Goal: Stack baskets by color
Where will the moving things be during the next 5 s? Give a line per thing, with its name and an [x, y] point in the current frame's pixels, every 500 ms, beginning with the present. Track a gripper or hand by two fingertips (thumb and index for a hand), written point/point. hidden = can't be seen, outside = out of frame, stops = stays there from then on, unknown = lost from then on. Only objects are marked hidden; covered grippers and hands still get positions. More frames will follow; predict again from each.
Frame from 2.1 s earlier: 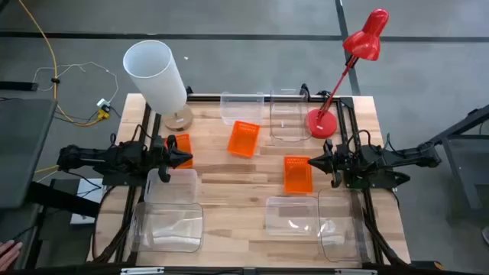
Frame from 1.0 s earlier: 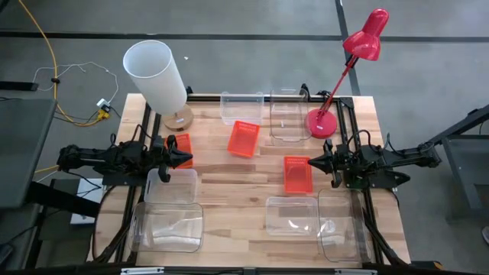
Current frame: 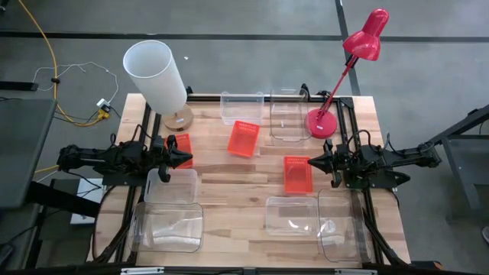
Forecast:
orange plastic basket: [298, 174] [298, 174] [298, 174] [298, 174] [298, 174] [298, 174] [298, 174] [298, 174] [298, 174] [297, 176] [287, 172]
robot's right gripper: [307, 163]/[307, 163] [307, 163]/[307, 163] [307, 163]/[307, 163] [307, 162]/[307, 162] [309, 158]/[309, 158] [325, 136]/[325, 136] [280, 147]/[280, 147] [305, 179]/[314, 175] [303, 175]/[313, 175] [310, 172]/[312, 172] [301, 162]/[301, 162]

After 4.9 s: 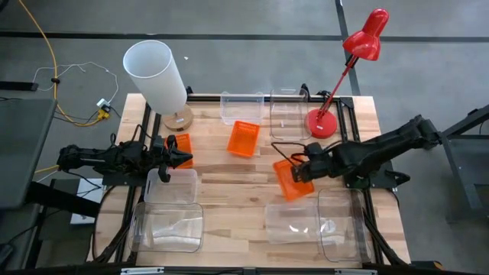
orange plastic basket: [293, 178] [261, 147] [242, 136] [246, 137] [245, 144] [246, 150] stops
orange plastic basket: [244, 139] [244, 139] [244, 139] [244, 141] [244, 146] [246, 151] stops
robot's left gripper: [192, 157]/[192, 157] [192, 157]/[192, 157] [192, 157]/[192, 157] [192, 157]/[192, 157] [192, 157]/[192, 157] [192, 157]/[192, 157] [192, 157]/[192, 157] [192, 157]/[192, 157] [191, 153]/[191, 153] [178, 133]/[177, 133] [193, 123]/[195, 128]
robot's right gripper: [303, 168]/[303, 168] [272, 141]/[272, 141] [254, 135]/[254, 135] [257, 134]/[257, 134] [257, 139]/[257, 139] [256, 143]/[256, 143] [251, 143]/[259, 140] [276, 169]/[283, 163] [274, 169]/[277, 165] [272, 162]/[274, 158] [285, 149]/[285, 144]

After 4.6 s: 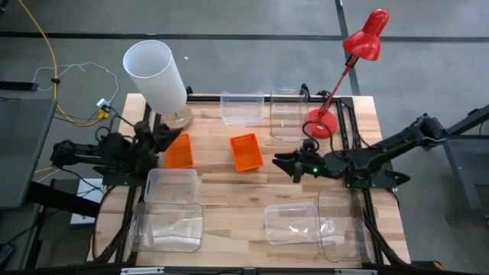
orange plastic basket: [179, 151] [179, 151] [179, 151] [179, 151] [179, 151] [179, 151] [186, 149] [208, 148] [235, 148] [249, 143] [246, 147]
robot's left gripper: [182, 131]/[181, 132] [191, 120]/[195, 126] [169, 132]/[181, 135] [162, 144]/[175, 144] [156, 143]/[169, 143] [159, 146]/[169, 146] [174, 142]/[174, 142] [187, 126]/[187, 126] [229, 132]/[229, 132] [239, 137]/[239, 137] [232, 142]/[232, 142]
robot's right gripper: [272, 160]/[274, 156] [289, 146]/[288, 140] [290, 139]/[291, 134] stops

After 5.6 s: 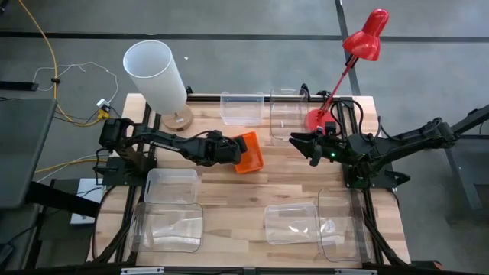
robot's left gripper: [233, 146]/[233, 146] [230, 145]/[235, 144] [226, 126]/[234, 127] [209, 112]/[210, 112] [199, 121]/[199, 121] [200, 123]/[200, 123] [200, 123]/[200, 123] [199, 117]/[199, 117] [196, 142]/[199, 151] [185, 159]/[184, 172] [184, 160]/[183, 172]
robot's right gripper: [289, 139]/[291, 134] [289, 139]/[291, 135] [282, 149]/[285, 146] [273, 165]/[274, 165] [267, 162]/[267, 162] [259, 166]/[259, 166] [256, 170]/[256, 170] [262, 166]/[262, 166] [279, 149]/[279, 149] stops

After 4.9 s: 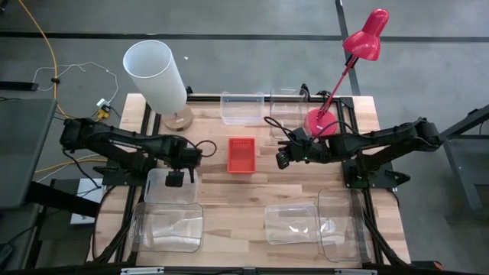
translucent white plastic basket: [172, 186] [172, 186] [173, 182] [203, 148] [233, 114] [241, 101] [236, 105] [233, 109] stops
translucent white plastic basket: [242, 108] [242, 108] [242, 108] [242, 108] [242, 108] [242, 108] [239, 109] [235, 112] stops
human hand: outside outside outside outside [208, 271]/[213, 255] [207, 267]/[211, 249] [204, 265]/[206, 245] [202, 265]/[204, 246] [201, 266]/[203, 245] outside outside
robot's left gripper: [182, 160]/[181, 173] [185, 165]/[183, 176] [186, 169]/[186, 169] [211, 133]/[211, 133] [244, 87]/[244, 87] [248, 85]/[248, 85] [240, 89]/[240, 89] [237, 92]/[237, 92] [237, 90]/[237, 91] [241, 80]/[242, 89] [253, 92]/[257, 99]

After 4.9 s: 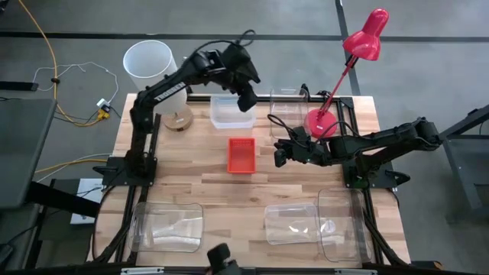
translucent white plastic basket: [291, 223] [291, 223] [291, 223] [291, 223] [291, 223] [291, 223] [291, 223] [277, 188] [260, 145] [243, 102] [236, 108]
robot's left gripper: [252, 90]/[256, 98] [248, 92]/[250, 100] [212, 125]/[212, 132] [191, 124]/[191, 130] [193, 126]/[193, 132] [193, 126]/[194, 132] [193, 126]/[194, 132] [193, 124]/[193, 130] [189, 122]/[189, 129] [185, 118]/[184, 125] [185, 118]/[184, 125]
robot's right gripper: [274, 145]/[274, 145] [274, 145]/[274, 145] [273, 146]/[273, 146] [265, 172]/[267, 167] [293, 212]/[293, 202] [290, 210]/[290, 200] [289, 212]/[289, 202] [288, 209]/[288, 208] [273, 152]/[273, 152] [252, 85]/[252, 85] [233, 90]/[233, 90]

